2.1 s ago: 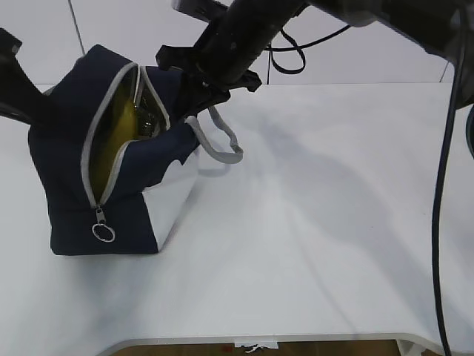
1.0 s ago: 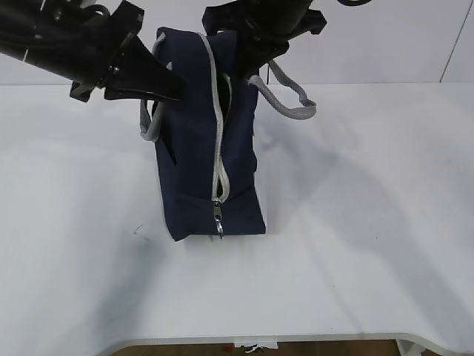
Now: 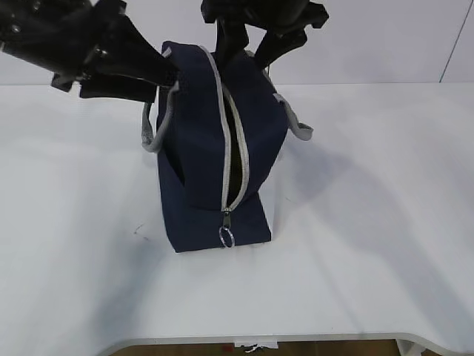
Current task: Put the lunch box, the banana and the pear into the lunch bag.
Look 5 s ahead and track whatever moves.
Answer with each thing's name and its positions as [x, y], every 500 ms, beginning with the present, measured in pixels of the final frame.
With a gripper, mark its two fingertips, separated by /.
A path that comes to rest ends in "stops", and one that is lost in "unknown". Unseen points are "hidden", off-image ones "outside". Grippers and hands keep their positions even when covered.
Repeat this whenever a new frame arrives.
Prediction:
robot's left gripper: [161, 96]/[178, 82] [97, 134]/[116, 127] [2, 143]/[28, 145] outside/[18, 138] outside/[23, 137] outside/[24, 137] stops
robot's right gripper: [226, 62]/[260, 62] [236, 5]/[276, 8] [275, 27]/[316, 24] [301, 86]/[340, 76] [284, 69]/[321, 58] [245, 112]/[281, 89] [270, 189]/[303, 169] [243, 241]/[270, 215] [234, 256]/[261, 233] [222, 250]/[248, 229] [223, 250]/[245, 233]

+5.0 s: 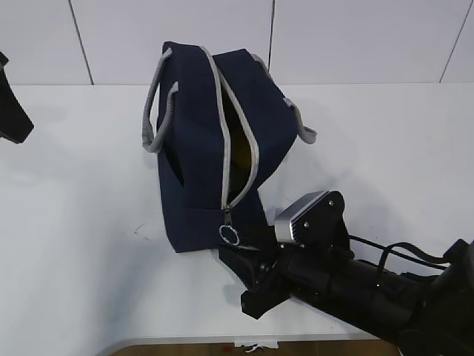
navy and white lunch bag: [218, 147] [218, 147] [218, 147] [218, 147] [218, 147] [218, 147] [218, 147] [226, 145] [227, 144] [229, 141] [222, 133]
robot's left gripper: [3, 135]/[25, 136] [3, 135]/[25, 136] [4, 135]/[25, 136] [4, 135]/[25, 136] [4, 135]/[25, 136] [4, 135]/[25, 136] [4, 135]/[25, 136] [5, 135]/[26, 136] [8, 135]/[29, 135] [9, 135]/[30, 135] [15, 134]/[34, 133]
robot's right gripper: [223, 249]/[244, 234] [226, 247]/[241, 237] [219, 242]/[234, 231] [221, 240]/[231, 232] [222, 240]/[231, 233] [223, 239]/[231, 233] [228, 235]/[228, 235] [235, 212]/[235, 212] [245, 188]/[245, 188] [250, 172]/[250, 172] [239, 122]/[239, 122]

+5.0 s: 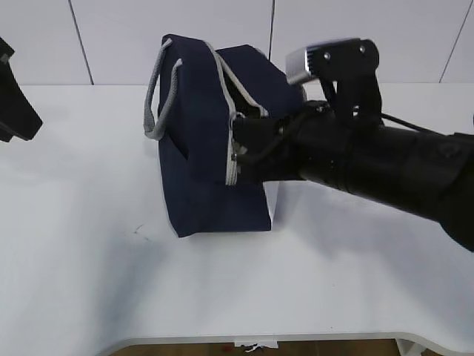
navy and white lunch bag: [222, 133] [216, 131] [212, 120] [187, 119] [185, 121] [188, 124] [185, 129] [177, 137] [170, 143] [164, 147] [156, 153]
robot's left gripper: [15, 134]/[34, 134] [15, 134]/[34, 133] [28, 137]/[46, 138] [56, 105]/[76, 104] [100, 103]/[119, 103] [134, 97]/[150, 97] [131, 122]/[131, 122] [112, 130]/[113, 130] [105, 135]/[105, 135] [93, 135]/[93, 136] [84, 138]/[84, 138]
robot's right gripper: [240, 127]/[240, 127] [231, 72]/[231, 72] [217, 24]/[217, 24] [173, 13]/[173, 13] [175, 19]/[175, 19] [177, 24]/[178, 24] [177, 26]/[177, 26] [195, 18]/[195, 18] [240, 15]/[240, 15] [245, 19]/[245, 19] [238, 32]/[238, 32]

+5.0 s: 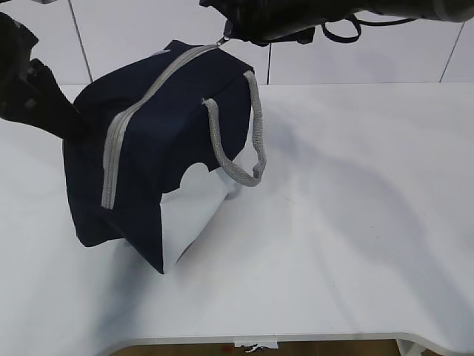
navy and white lunch bag: [156, 153] [152, 162] [151, 171] [152, 174] [154, 177] [151, 176] [142, 172] [130, 171] [130, 173] [140, 183] [148, 192]
robot's left gripper: [84, 138]/[84, 138] [77, 120]/[92, 128] [114, 64]/[132, 67] [133, 87]/[150, 87] [146, 100]/[164, 99] [155, 114]/[155, 114] [142, 92]/[142, 92] [123, 70]/[123, 70] [126, 74]/[126, 74] [146, 92]/[146, 92] [161, 106]/[161, 106]
robot's right gripper: [238, 32]/[238, 32] [232, 42]/[232, 42] [228, 44]/[228, 44] [228, 46]/[228, 46] [228, 49]/[228, 49] [227, 49]/[227, 49] [227, 65]/[227, 65] [235, 90]/[235, 90] [237, 96]/[237, 96] [237, 96]/[239, 97] [233, 93]/[252, 101]

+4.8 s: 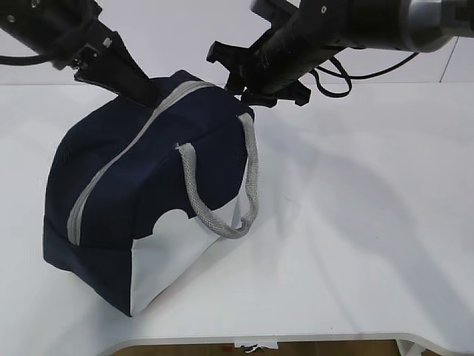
robot's left gripper: [156, 101]/[156, 101] [162, 105]/[162, 105] [153, 112]/[160, 112] [129, 82]/[145, 81] [53, 82]/[75, 85] outside outside outside stops
robot's right gripper: [231, 93]/[247, 100] [246, 77]/[267, 81] [260, 71]/[283, 68] [281, 87]/[304, 82] [297, 70]/[321, 64] [342, 87]/[369, 78] [390, 127]/[420, 117] [446, 139]/outside outside outside outside

